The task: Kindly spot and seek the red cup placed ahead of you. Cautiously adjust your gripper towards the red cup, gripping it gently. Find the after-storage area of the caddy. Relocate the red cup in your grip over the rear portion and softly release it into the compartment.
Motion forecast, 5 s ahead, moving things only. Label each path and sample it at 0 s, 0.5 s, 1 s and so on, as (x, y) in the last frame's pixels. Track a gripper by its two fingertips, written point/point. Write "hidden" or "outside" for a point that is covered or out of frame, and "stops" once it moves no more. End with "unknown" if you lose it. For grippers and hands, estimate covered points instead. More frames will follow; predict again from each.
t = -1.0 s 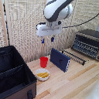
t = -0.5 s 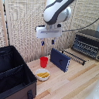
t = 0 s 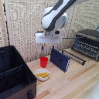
red cup: (44, 62) (44, 62) (44, 62) (44, 61) (44, 60) (45, 59) (43, 52) (37, 42) (29, 34) (20, 29) (12, 30)
dark blue notebook: (60, 60) (60, 60) (60, 60) (62, 61) (64, 61) (67, 62) stops
gripper: (53, 49)/(44, 49) (53, 56)/(44, 56) (54, 61)/(45, 61) (54, 64)/(45, 64) (52, 64)/(46, 64) (49, 60)/(49, 60) (48, 52)/(48, 52) (42, 42)/(42, 42) (33, 34)/(33, 34) (25, 28)/(24, 28) (16, 28)/(15, 28)

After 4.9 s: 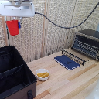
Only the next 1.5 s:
red cup: (13, 28) (9, 38) (5, 48) (2, 59)
gripper: (18, 27)/(17, 27) (9, 34)/(9, 34) (4, 47)/(3, 47) (3, 53)/(3, 53)

